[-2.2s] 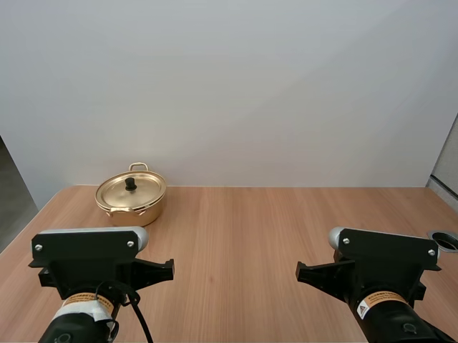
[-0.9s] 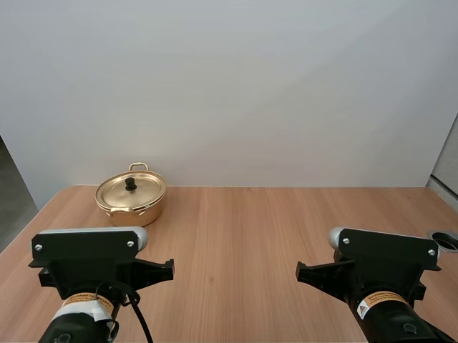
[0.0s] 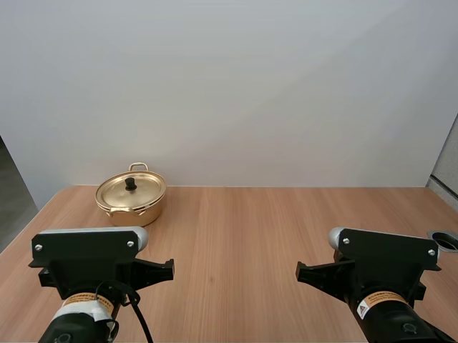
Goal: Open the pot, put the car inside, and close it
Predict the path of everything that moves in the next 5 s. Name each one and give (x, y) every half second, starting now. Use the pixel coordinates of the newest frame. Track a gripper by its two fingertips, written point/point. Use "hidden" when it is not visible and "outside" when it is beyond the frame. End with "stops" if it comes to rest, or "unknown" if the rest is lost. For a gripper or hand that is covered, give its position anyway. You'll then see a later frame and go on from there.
robot's left gripper: (128, 241)/(128, 241) (128, 241)/(128, 241) (128, 241)/(128, 241) (128, 241)/(128, 241) (128, 241)/(128, 241) (128, 241)/(128, 241) (127, 240)/(127, 240) (128, 174)/(128, 174) (95, 95)/(95, 95) (105, 84)/(105, 84) (92, 130)/(132, 138)
robot's right gripper: (343, 255)/(343, 255) (343, 255)/(343, 255) (343, 255)/(343, 255) (343, 255)/(343, 255) (343, 255)/(343, 255) (341, 255)/(341, 255) (344, 246)/(344, 246) (336, 180)/(336, 180) (371, 126)/(371, 126) (341, 164)/(341, 164) (348, 214)/(390, 200)

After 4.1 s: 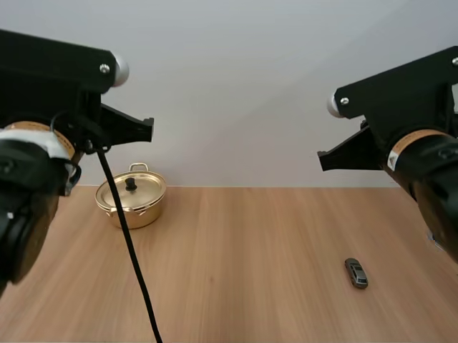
gold pot lid with black knob: (130, 190) (130, 190) (130, 190) (130, 190) (130, 190) (130, 190) (130, 190) (130, 190) (123, 165) (116, 123) (107, 102)
robot's left gripper: (96, 90)/(96, 90) (103, 84)/(103, 84) (99, 135)/(138, 142) (119, 168)/(151, 175) (130, 172)/(158, 180) (116, 171)/(146, 178) (121, 175)/(150, 182) (128, 180)/(140, 182) (124, 161)/(136, 163) (111, 101)/(125, 104) (98, 81)/(114, 84)
robot's right gripper: (369, 123)/(369, 123) (340, 182)/(340, 182) (348, 216)/(390, 202) (354, 223)/(398, 208) (358, 223)/(402, 206) (358, 223)/(402, 206) (358, 223)/(402, 206) (358, 223)/(402, 206) (359, 223)/(404, 208) (332, 207)/(375, 203) (337, 256)/(378, 252)

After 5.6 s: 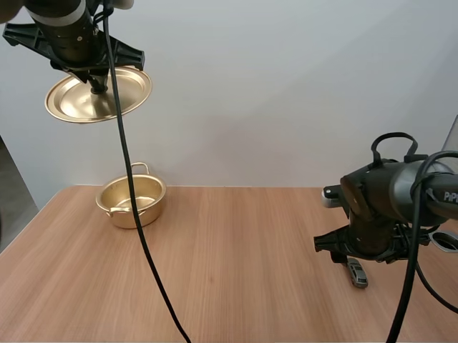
gold pot lid with black knob: (99, 94) (95, 89) (94, 88) (94, 88) (92, 86) (63, 48) (18, 10) (0, 2) (0, 9) stops
gray toy car: (356, 273) (356, 273) (356, 273) (366, 277) (375, 275) (368, 218) (323, 166) (239, 155) (178, 164) (145, 177) (133, 189)
robot's left gripper: (90, 74)/(108, 78) (86, 67)/(104, 71) (85, 66)/(104, 71) (85, 66)/(104, 71) (85, 66)/(104, 70) (49, 18)/(74, 25) outside outside outside stops
robot's right gripper: (346, 259)/(388, 257) (342, 267)/(382, 263) (339, 277)/(376, 270) (346, 283)/(373, 280) (367, 287)/(386, 288) (364, 210)/(381, 209) (333, 158)/(350, 156) (216, 146)/(229, 141) (164, 163)/(176, 158) (129, 176)/(141, 170) (120, 189)/(131, 183)

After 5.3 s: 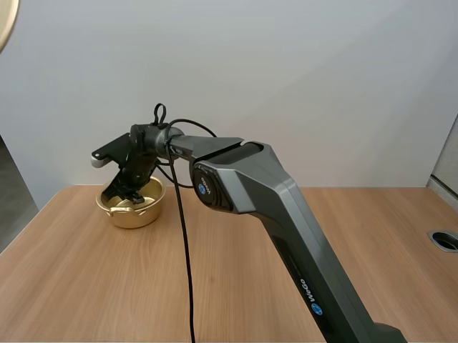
gold pot lid with black knob: (0, 11) (0, 9) (0, 31) (21, 109) (74, 162) (110, 158) (126, 181) (130, 190) stops
robot's left gripper: outside outside outside outside/(7, 114) (73, 153)/(91, 159) (109, 140)/(123, 144) (125, 176)/(137, 178) (128, 179)/(140, 181) (131, 184)/(142, 186) (120, 177)/(147, 187) (123, 156)/(135, 160)
robot's right gripper: (124, 196)/(134, 189) (116, 190)/(138, 177) (123, 159)/(140, 147) (163, 124)/(164, 124) (253, 28)/(253, 28) outside outside outside outside outside outside

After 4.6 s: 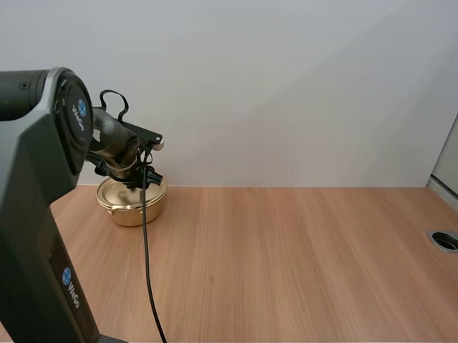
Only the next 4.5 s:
robot's left gripper: (119, 173)/(147, 183) (126, 150)/(129, 151) (108, 107)/(108, 107) (114, 94)/(114, 94) (124, 154)/(124, 154) (126, 215)/(126, 215) (122, 236)/(122, 236) (131, 245)/(131, 245) stops
robot's right gripper: outside outside (357, 6)/(357, 6) (330, 81)/(330, 81) (307, 162)/(307, 162) (335, 247)/(335, 247) (331, 238)/(331, 238) (349, 247)/(349, 247) (344, 251)/(344, 251) (334, 259)/(334, 259)

